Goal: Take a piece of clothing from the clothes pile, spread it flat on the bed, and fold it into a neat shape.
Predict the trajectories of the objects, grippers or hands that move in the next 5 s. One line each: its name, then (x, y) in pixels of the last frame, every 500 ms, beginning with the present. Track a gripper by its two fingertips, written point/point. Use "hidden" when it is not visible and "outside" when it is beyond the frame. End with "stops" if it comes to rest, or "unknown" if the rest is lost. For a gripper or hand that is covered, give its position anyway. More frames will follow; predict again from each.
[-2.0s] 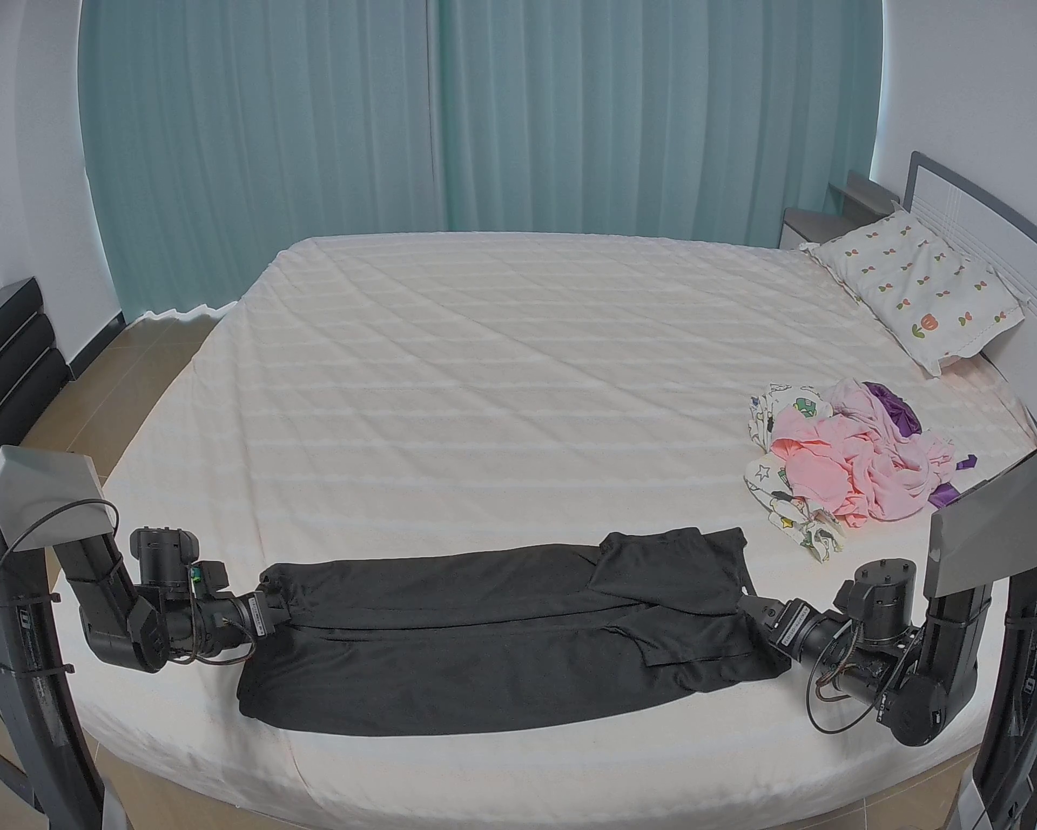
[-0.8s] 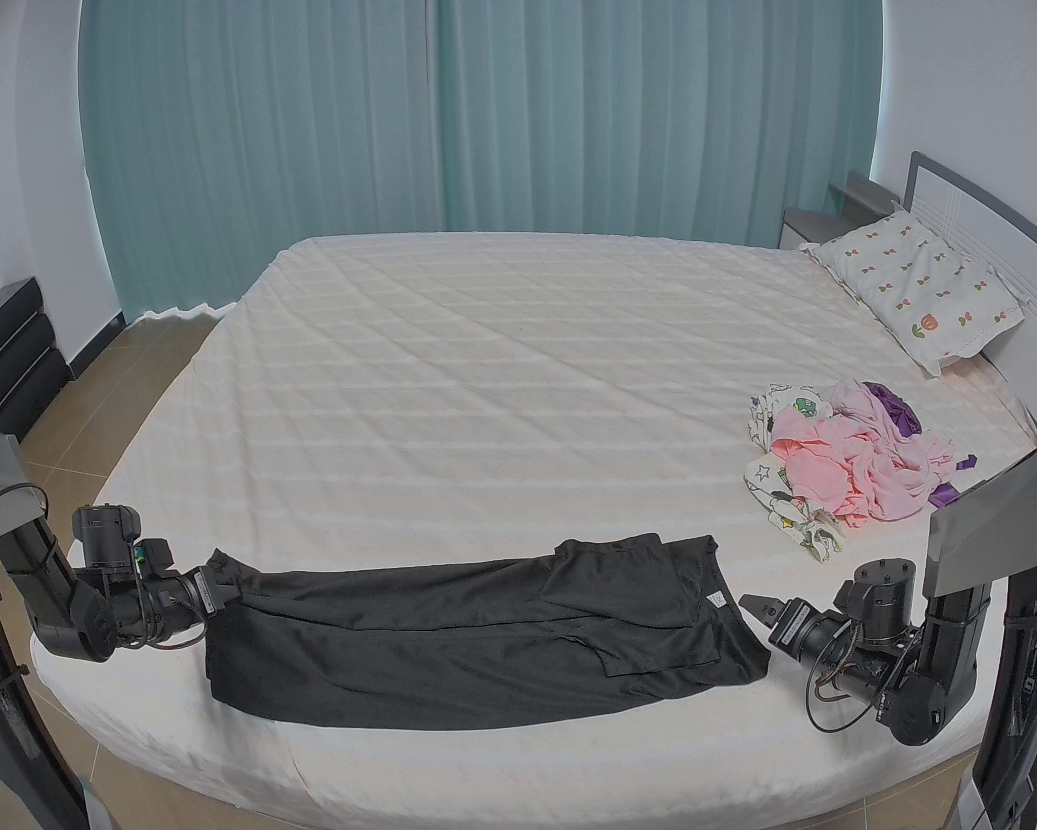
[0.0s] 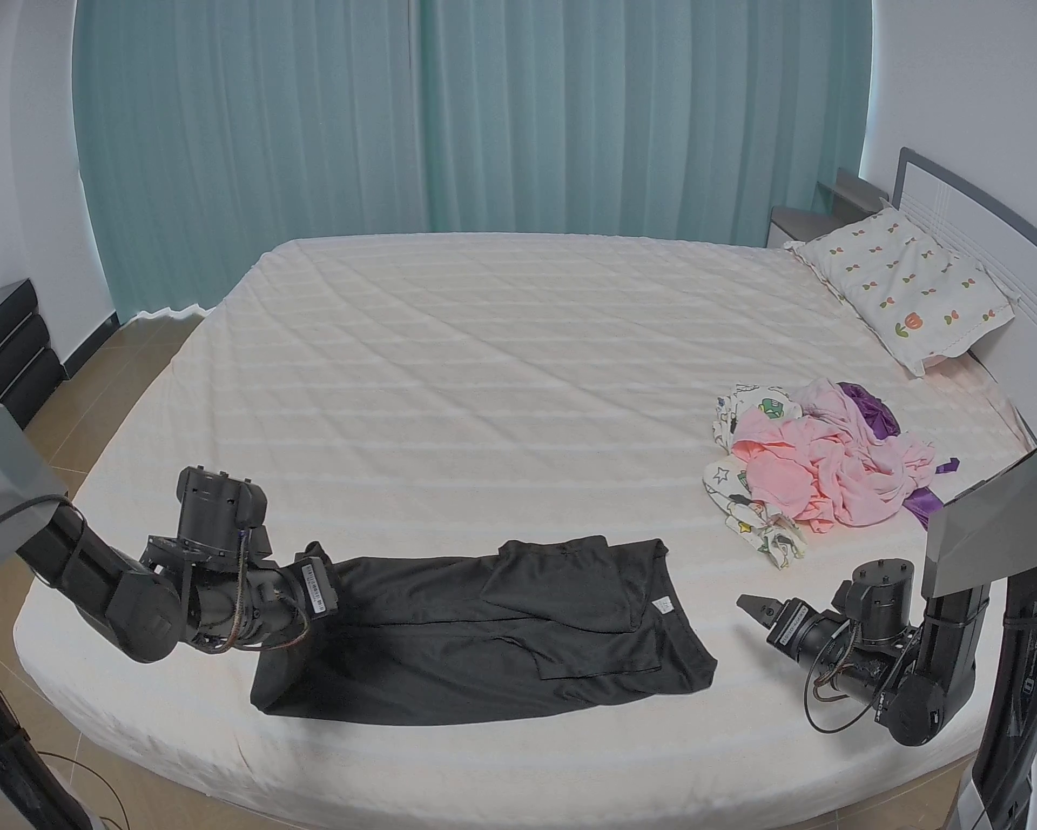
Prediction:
black shirt: (475, 634) (435, 632) (399, 631) (383, 634) (386, 630) (389, 618) (391, 607) (406, 605) (467, 609) (528, 615) (565, 620)
robot's left gripper: (329, 599)/(335, 597) (398, 576)/(405, 574) (445, 573)/(452, 570) (440, 586)/(495, 556) (412, 585)/(484, 541) (345, 639)/(412, 590) (342, 660)/(406, 608) (316, 647)/(369, 589) (302, 636)/(348, 574) (301, 642)/(347, 579) (302, 647)/(348, 585)
robot's right gripper: (743, 598)/(789, 632) (742, 599)/(788, 633) (741, 600)/(787, 634) (739, 603)/(785, 636) (738, 607)/(785, 639) (731, 613)/(779, 644) (729, 614)/(777, 645) (719, 614)/(769, 642) (674, 610)/(735, 622) (611, 608)/(684, 612) (626, 616)/(704, 601)

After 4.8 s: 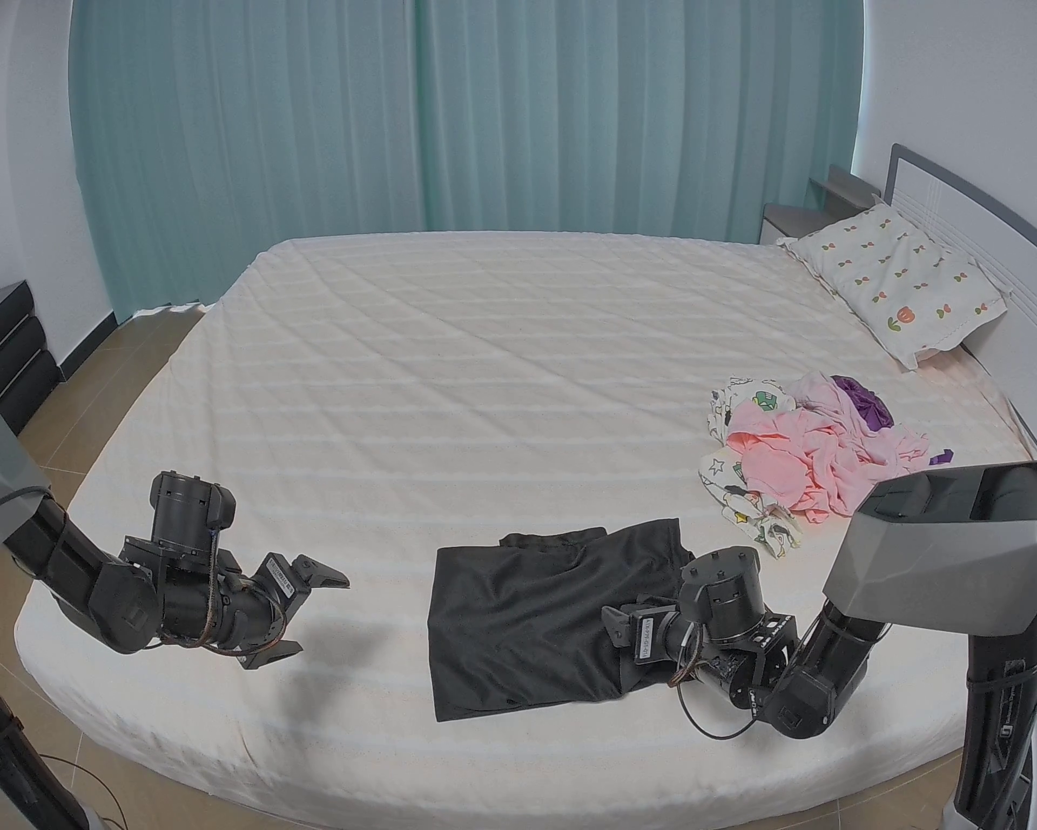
black shirt: (564, 619) (566, 622) (568, 624) (570, 624) (572, 660) (572, 682) (574, 684) (578, 679) (580, 679) (578, 655) (575, 629)
robot's left gripper: (302, 646)/(348, 584) (301, 647)/(347, 585) (301, 650)/(347, 588) (300, 647)/(347, 585) (301, 649)/(348, 587) (303, 648)/(349, 587) (304, 651)/(350, 590) (304, 653)/(351, 593) (306, 656)/(353, 595) (309, 659)/(357, 599) (310, 665)/(359, 606)
robot's right gripper: (609, 607)/(686, 598) (661, 621)/(735, 608) (706, 649)/(777, 639) (716, 598)/(785, 598) (687, 563)/(753, 569) (645, 567)/(705, 584) (680, 575)/(683, 576) (693, 557)/(696, 559) (691, 559)/(702, 565) (693, 581)/(744, 610) (681, 619)/(733, 643)

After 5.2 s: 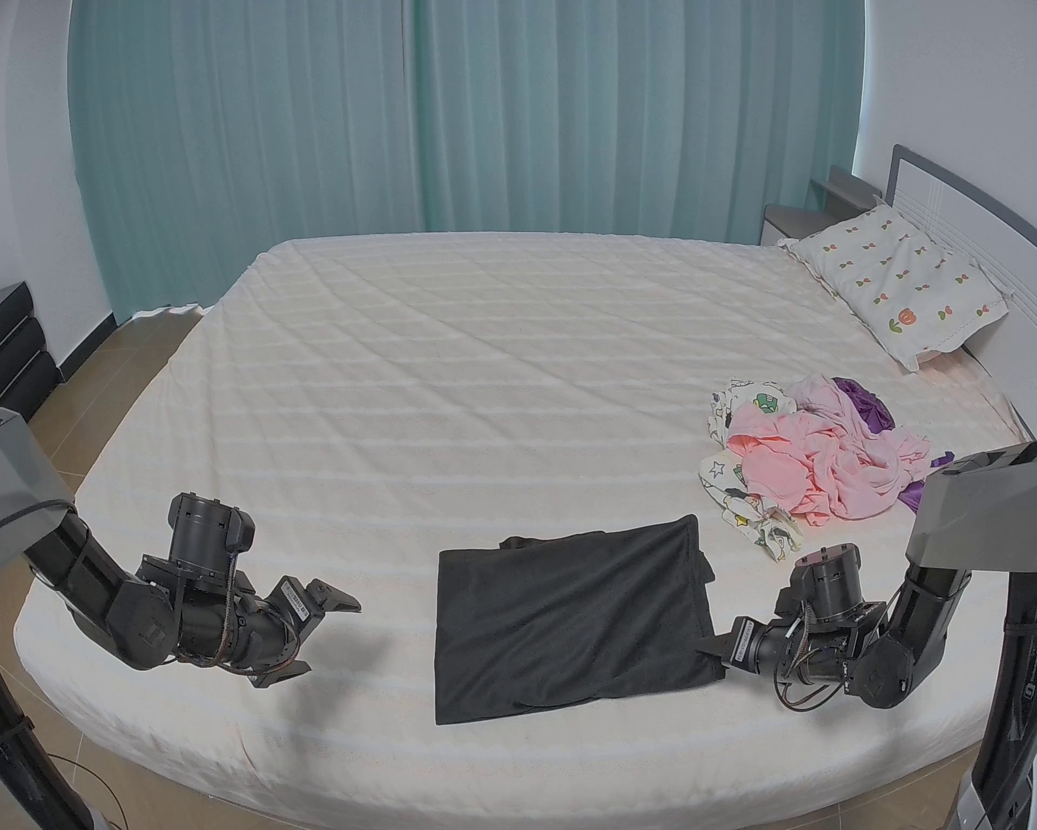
robot's left gripper: (310, 666)/(359, 608) (310, 668)/(359, 610) (311, 669)/(360, 611) (312, 670)/(361, 612) (318, 678)/(368, 621) stops
robot's right gripper: (699, 641)/(725, 652) (722, 660)/(725, 661) (705, 620)/(760, 639) (667, 535)/(716, 569) (690, 539)/(692, 541) (674, 514)/(716, 548) (668, 566)/(716, 584) (660, 587)/(709, 595) (642, 599)/(687, 602) (612, 607)/(657, 605) (614, 608)/(629, 608)

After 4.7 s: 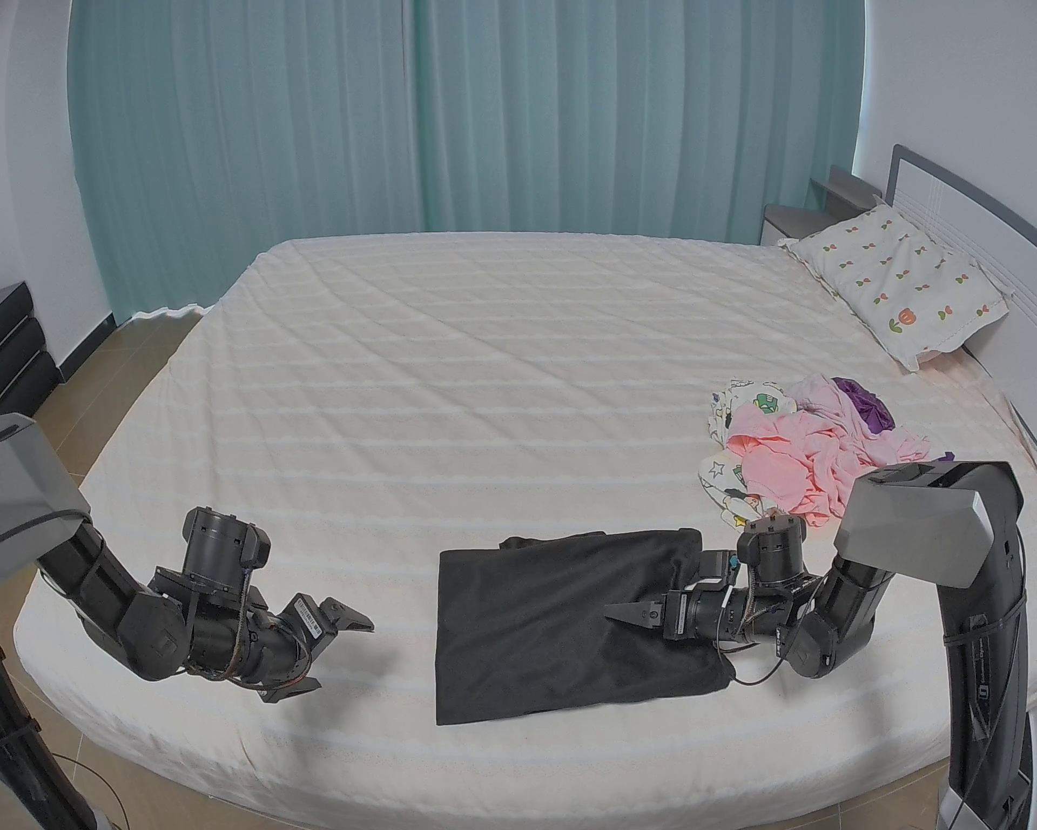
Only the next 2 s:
black shirt: (577, 624) (580, 627) (588, 631) (601, 635) (608, 637)
robot's right gripper: (606, 608)/(651, 607) (620, 608)/(625, 608) (643, 614)/(647, 615) (665, 620)/(670, 621) (671, 623)/(676, 625)

